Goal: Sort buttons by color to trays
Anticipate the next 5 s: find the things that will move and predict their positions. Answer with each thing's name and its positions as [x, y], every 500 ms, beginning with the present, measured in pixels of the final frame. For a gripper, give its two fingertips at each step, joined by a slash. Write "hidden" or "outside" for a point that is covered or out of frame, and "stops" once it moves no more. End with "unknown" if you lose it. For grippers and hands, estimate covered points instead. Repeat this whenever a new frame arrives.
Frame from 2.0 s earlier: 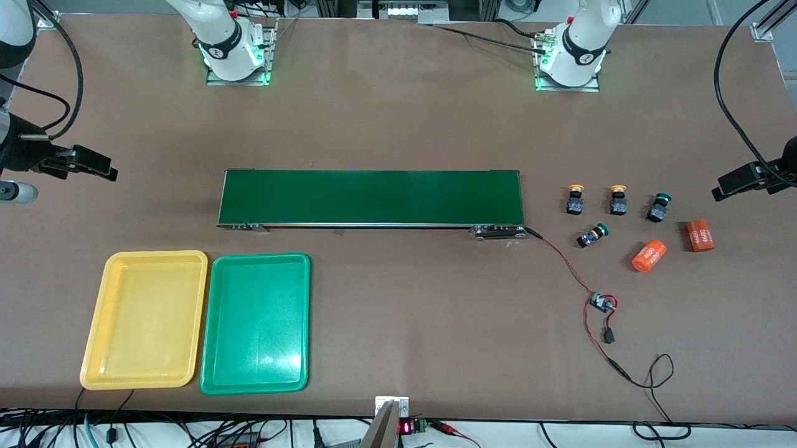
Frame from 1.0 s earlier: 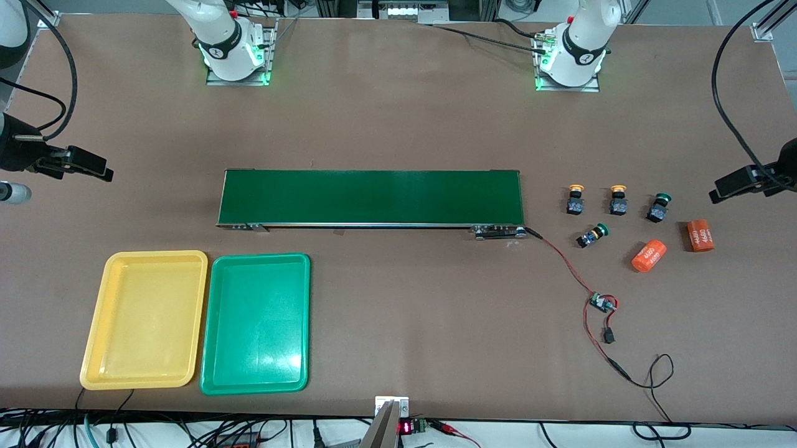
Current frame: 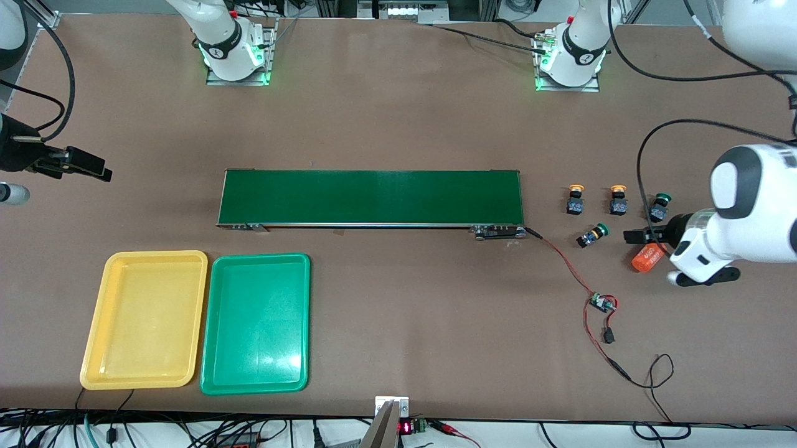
robot's left gripper: [626, 235]/[662, 231] [599, 238]/[632, 237] [594, 231]/[623, 247] [588, 227]/[609, 252] [581, 222]/[601, 247] [578, 227]/[597, 250] [589, 239]/[595, 249] [583, 233]/[590, 243] [519, 202]/[530, 208] [497, 200]/[508, 203] [488, 203]/[501, 207]

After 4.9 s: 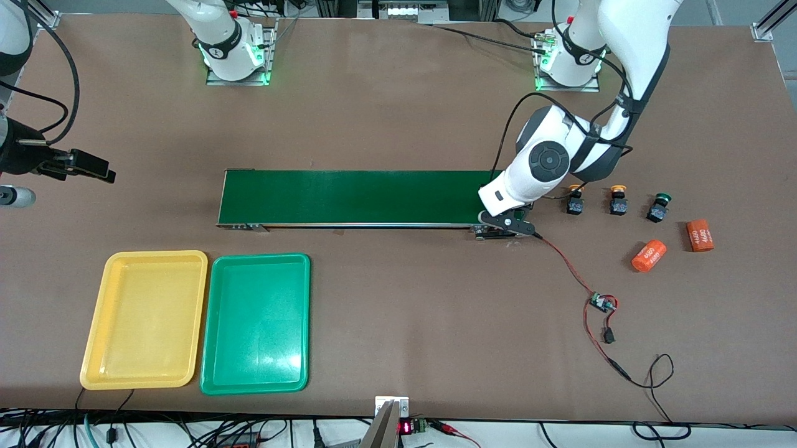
green push button with blue base: hidden [490, 199] [483, 198] [474, 198] [466, 198] [458, 198] [449, 198] [441, 198] [433, 198] [426, 198] [417, 198]
green push button with black base: [659, 207] [659, 207] hidden hidden [659, 207] [659, 207] [659, 207] [661, 207] [666, 208] [624, 206] [532, 200]
robot's left gripper: [490, 203]/[501, 207] [500, 207]/[532, 214] [608, 214]/[642, 210] [668, 198]/[697, 197] [662, 198]/[693, 203] [644, 201]/[672, 208] [641, 204]/[669, 214] [650, 212]/[663, 218] [671, 217]/[685, 224] [617, 223]/[631, 229] [522, 208]/[537, 210]
robot's right gripper: [67, 176]/[111, 178] [67, 176]/[112, 178] [69, 175]/[113, 178] [72, 173]/[115, 175] [76, 169]/[119, 171] [81, 168]/[124, 170] [109, 154]/[149, 156] [142, 134]/[179, 138] [190, 142]/[228, 143] [209, 146]/[247, 147] [207, 146]/[245, 148]

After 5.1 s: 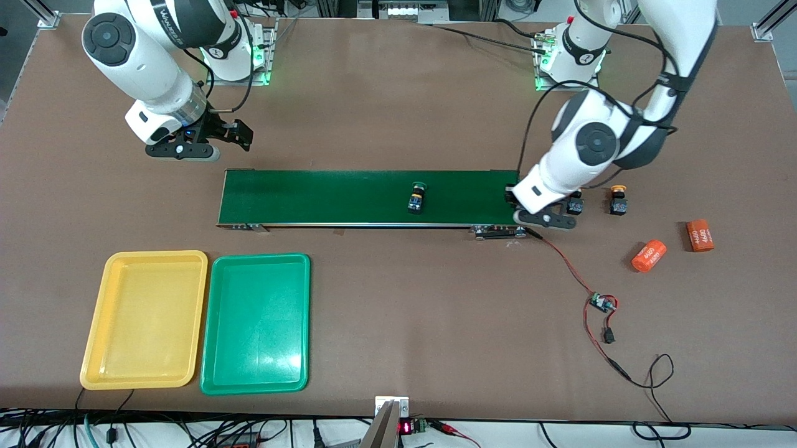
green push button with blue base: [416, 198] [410, 198] [403, 198] [396, 198] [388, 198] [380, 198] [373, 198] [366, 199] [359, 199] [354, 198] [350, 198]
green push button with black base: [518, 199] [497, 194] [487, 194] [479, 194] [473, 194] [465, 194] [459, 194] [452, 194] [445, 194] [437, 194] [430, 194]
robot's left gripper: [513, 205]/[528, 207] [491, 197]/[506, 198] [478, 198]/[503, 200] [524, 203]/[559, 204] [573, 212]/[605, 213] [570, 211]/[600, 212] [561, 203]/[590, 205] [558, 199]/[586, 201] [560, 198]/[582, 201] [572, 201]/[586, 203] [570, 208]/[584, 211]
robot's right gripper: [207, 147]/[245, 148] [208, 148]/[246, 149] [209, 151]/[247, 152] [209, 151]/[247, 152] [227, 159]/[265, 159] [282, 174]/[318, 176] [303, 173]/[338, 175] [320, 181]/[354, 185] [328, 196]/[360, 205] [331, 198]/[361, 204] [339, 203]/[351, 205]

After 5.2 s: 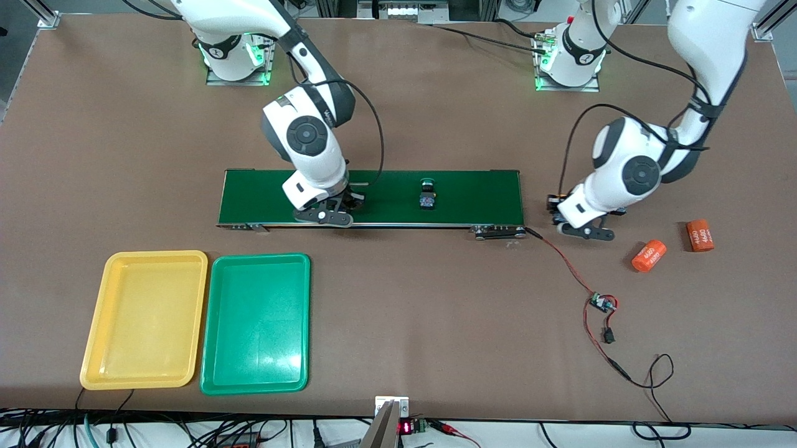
green push button with blue base: [347, 199] [298, 232] [254, 268] [237, 286] [235, 290] stops
green push button with black base: [427, 194] [421, 194] [414, 194] [406, 194] [397, 194] [390, 194] [382, 194] [374, 194] [366, 194] [359, 194] [353, 192]
yellow push button: [560, 208] [528, 207] [508, 199] [492, 193] [487, 192] [481, 192] [473, 192] [465, 192] [457, 192] [449, 192] [442, 192]
robot's left gripper: [551, 210]/[565, 213] [519, 211]/[533, 211] [499, 202]/[513, 201] [487, 193]/[503, 193] [494, 203]/[527, 202] [572, 221]/[602, 216] [601, 209]/[631, 208] [608, 203]/[638, 202] [599, 202]/[627, 202] [614, 202]/[627, 204] [604, 210]/[619, 213]
robot's right gripper: [335, 209]/[347, 210] [282, 246]/[296, 247] [234, 280]/[247, 281] [227, 292]/[239, 293] [221, 295]/[241, 296] [210, 296]/[245, 299] [226, 269]/[261, 273] [257, 223]/[294, 226] [307, 195]/[343, 199] [325, 192]/[360, 194] [327, 193]/[361, 194]

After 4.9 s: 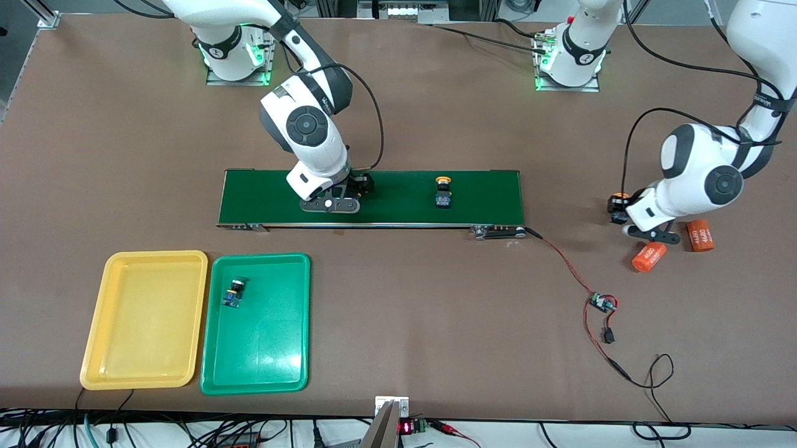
green push button with black base: [354, 192] [350, 193] [341, 200] [313, 228] [275, 273] [262, 297] stops
yellow push button: [443, 192] [436, 192] [428, 192] [421, 192] [414, 192] [405, 192] [397, 192] [390, 192] [383, 192] [375, 192] [367, 192]
yellow push button: [620, 207] [563, 199] [516, 193] [505, 194] [499, 194] [493, 195] [486, 195] [478, 195] [471, 195] [463, 195] [455, 195]
robot's left gripper: [610, 209]/[625, 212] [546, 205]/[561, 207] [503, 194]/[517, 194] [492, 196]/[506, 198] [491, 197]/[512, 200] [541, 223]/[574, 220] [621, 247]/[655, 244] [640, 261]/[676, 269] [637, 250]/[666, 270] [633, 247]/[660, 268] [635, 255]/[653, 273]
robot's right gripper: [328, 192]/[361, 194] [327, 198]/[356, 199] [331, 205]/[345, 206] [309, 228]/[325, 229] [258, 284]/[274, 286] [254, 303]/[268, 305] [239, 304]/[271, 306] [226, 294]/[262, 296] [202, 236]/[242, 238] [193, 177]/[234, 179] [212, 167]/[250, 169]

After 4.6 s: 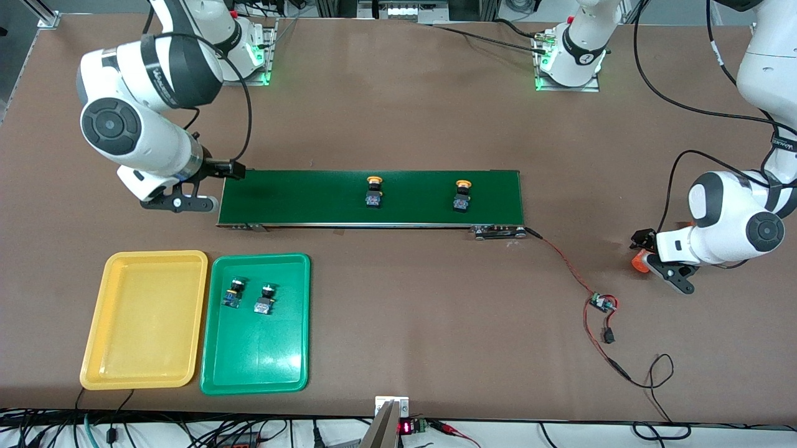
yellow push button: [374, 192] [366, 192] [358, 192] [351, 192] [344, 192] [337, 192] [329, 192] [321, 192] [314, 192] [297, 195] [228, 212]
yellow push button: [462, 195] [454, 195] [447, 195] [440, 195] [432, 195] [425, 195] [417, 195] [410, 195] [401, 195] [394, 195] [387, 195]
orange cylinder: [649, 256] [652, 258] [653, 258] [609, 246] [530, 213] [504, 195] [498, 191] [490, 189] [484, 190] [477, 193] [470, 194]
robot's left gripper: [633, 247]/[659, 268] [636, 257]/[652, 272] [641, 256]/[654, 269] [593, 240]/[602, 256] [516, 204]/[518, 222] [496, 185]/[497, 203] [490, 182]/[490, 199] [491, 178]/[492, 210] [571, 211]/[584, 244] [653, 231]/[682, 258] [689, 249]/[729, 257]
robot's right gripper: [194, 173]/[235, 176] [214, 167]/[252, 169] [223, 163]/[259, 165] [231, 161]/[266, 165] [263, 163]/[296, 169] [275, 171]/[309, 177] [284, 177]/[317, 182] [289, 182]/[322, 187] [298, 193]/[324, 198] [298, 200]/[312, 203] [222, 222]/[238, 225]

